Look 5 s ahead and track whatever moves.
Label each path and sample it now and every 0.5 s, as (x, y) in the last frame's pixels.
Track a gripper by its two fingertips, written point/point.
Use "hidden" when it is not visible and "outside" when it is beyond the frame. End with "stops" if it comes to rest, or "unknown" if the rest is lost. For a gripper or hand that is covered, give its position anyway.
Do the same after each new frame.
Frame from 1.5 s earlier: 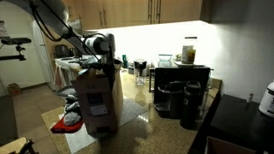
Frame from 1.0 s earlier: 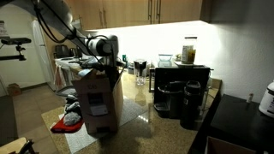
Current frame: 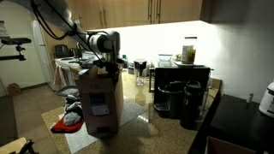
cardboard box: (101, 99) (100, 99) (100, 99) (99, 99) (101, 99) (103, 99) (104, 99) (106, 99) (107, 100) (104, 99) (104, 99)
gripper: (110, 90)/(110, 90) (109, 81)/(109, 81) (108, 79)/(107, 78) (106, 85)/(107, 82) (107, 93)/(111, 89) (106, 94)/(110, 90) (103, 94)/(107, 90) (101, 95)/(105, 91) (102, 96)/(105, 93) (103, 90)/(107, 86) (100, 81)/(105, 76)

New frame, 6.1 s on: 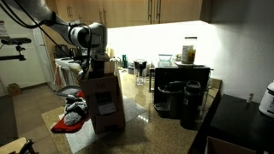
gripper: (92, 88)/(99, 84) (90, 93)/(97, 89) (93, 94)/(99, 90) (98, 94)/(103, 90) (99, 93)/(105, 89) (100, 93)/(105, 89) (102, 91)/(108, 86) (105, 93)/(113, 88) (104, 97)/(114, 92) (104, 99)/(115, 95) (104, 102)/(114, 98)

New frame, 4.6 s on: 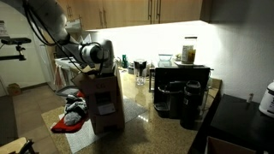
red oven mitt: hidden hidden hidden hidden hidden hidden hidden hidden (106, 82) (104, 73) (99, 61)
gripper: (104, 99)/(114, 95) (104, 103)/(114, 99) (106, 104)/(113, 101) (109, 103)/(111, 102) (109, 103)/(110, 102) (108, 101)/(109, 100) (107, 91)/(108, 90) (108, 77)/(109, 76) (107, 73)/(108, 72) (104, 62)/(105, 61) (99, 53)/(99, 52)

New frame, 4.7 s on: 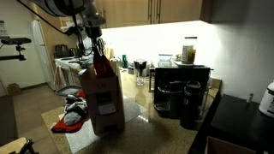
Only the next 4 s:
red oven mitt: (103, 69) (98, 59) (92, 53) (84, 49) (77, 52) (72, 58) (70, 77) (64, 104) (59, 115)
gripper: (102, 59)/(103, 58) (97, 50)/(97, 49) (91, 43)/(91, 43) (82, 40)/(81, 39) (74, 43)/(73, 42) (70, 48)/(68, 48) (74, 62)/(72, 62) (80, 70)/(75, 68) (83, 72)/(77, 69)

